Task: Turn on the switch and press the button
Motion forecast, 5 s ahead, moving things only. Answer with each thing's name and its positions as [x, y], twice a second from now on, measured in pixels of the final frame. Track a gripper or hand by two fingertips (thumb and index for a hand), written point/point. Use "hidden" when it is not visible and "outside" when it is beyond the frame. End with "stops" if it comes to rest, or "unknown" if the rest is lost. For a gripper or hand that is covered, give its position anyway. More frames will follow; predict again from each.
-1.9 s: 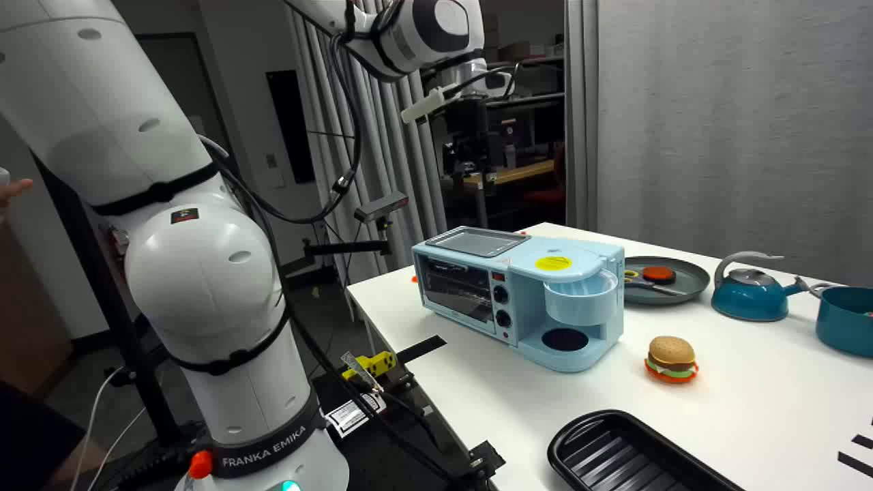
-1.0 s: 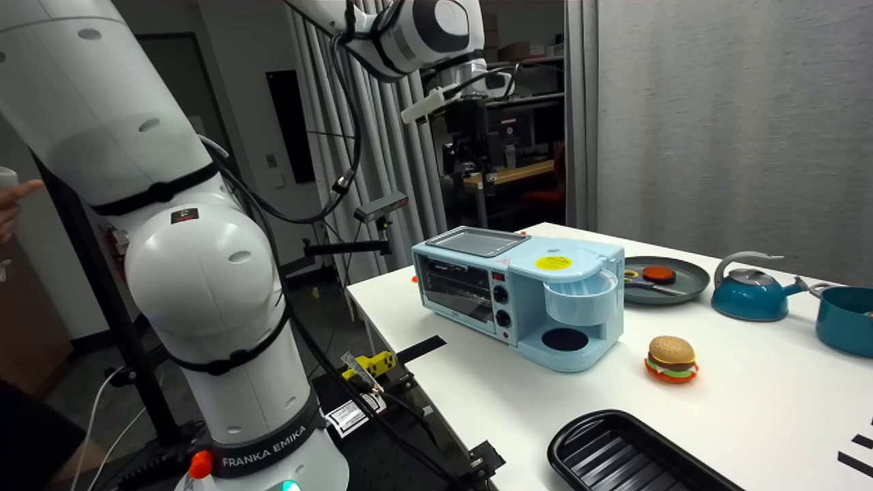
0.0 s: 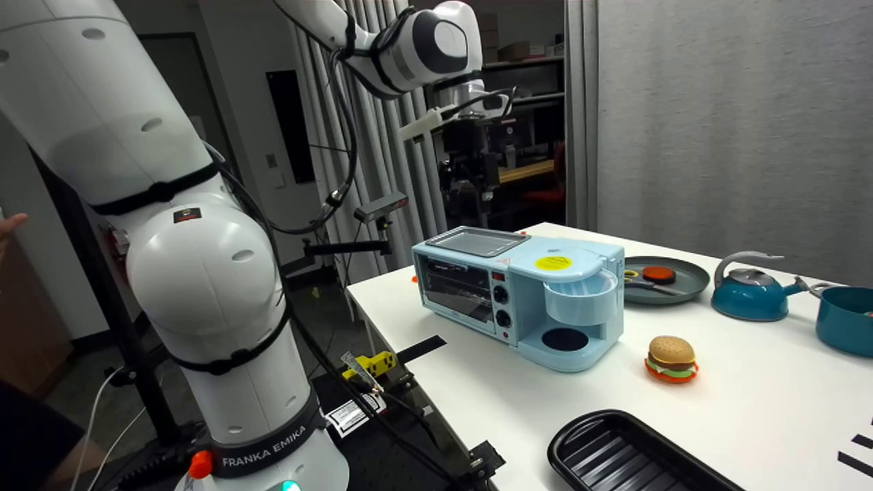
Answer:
white VR controller: hidden hidden hidden hidden [3, 282] [4, 281] [5, 279] [7, 275] [13, 271] [19, 270] [12, 269]
human hand: [0, 218]/[26, 215] outside outside [0, 276]/[8, 276] [2, 280]/[22, 280] [3, 280]/[29, 281] [3, 273]/[33, 279] [5, 265]/[38, 274] [18, 260]/[50, 269] [28, 261]/[60, 270] [17, 259]/[50, 269]
gripper: [485, 212]/[458, 212] [487, 234]/[459, 231] [486, 254]/[459, 248] [483, 271]/[471, 267] [483, 274]/[482, 274] [489, 281]/[489, 280] stops

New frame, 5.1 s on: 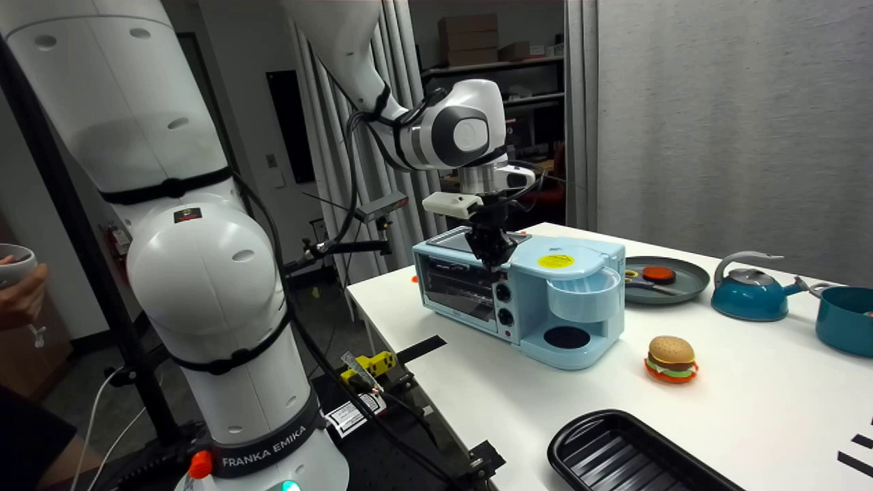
white VR controller: [10, 269] hidden hidden [15, 229] [43, 230] [64, 235] [72, 242] [79, 249] [71, 271] [58, 297] [55, 307]
human hand: [12, 258]/[46, 269] outside outside [20, 217]/[59, 232] [49, 230]/[91, 235] [70, 242]/[113, 242] [78, 250]/[118, 250] [86, 258]/[123, 258] [82, 273]/[114, 281] [75, 291]/[102, 309] [73, 301]/[100, 314]
gripper: [494, 280]/[494, 280] [493, 279]/[493, 279] [487, 265]/[487, 265] [496, 247]/[496, 247] [518, 231]/[518, 231] [537, 226]/[537, 226] [555, 232]/[555, 231] [558, 243]/[558, 243] stops

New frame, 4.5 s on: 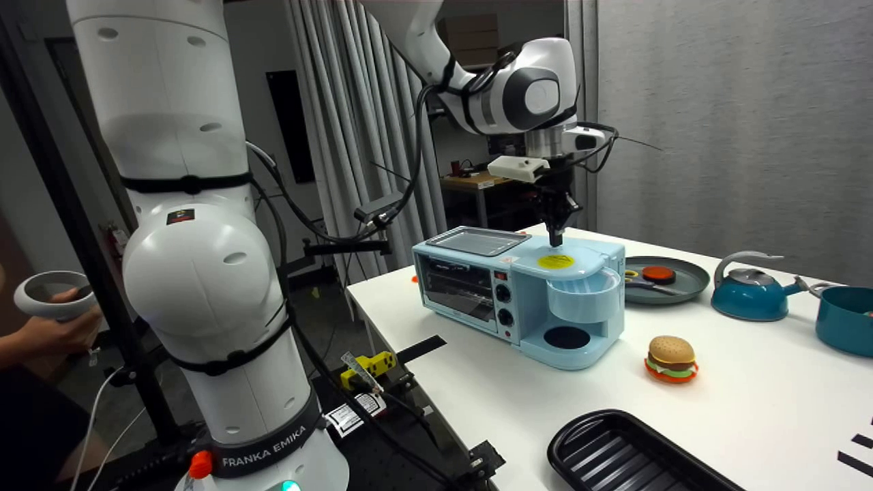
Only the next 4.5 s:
human hand: [75, 292]/[101, 311] [73, 301]/[99, 314] [68, 306]/[94, 313] [44, 280]/[62, 287] [19, 253]/[30, 261] [0, 232]/[4, 240] outside outside outside [3, 270]/[29, 265]
gripper: [557, 244]/[557, 244] [557, 246]/[557, 245] [557, 246]/[556, 246] [556, 246]/[556, 245] [547, 247]/[547, 246] [529, 233]/[529, 233] [521, 208]/[514, 208] [522, 196]/[497, 197] [519, 193]/[488, 195] [519, 194]/[488, 196]

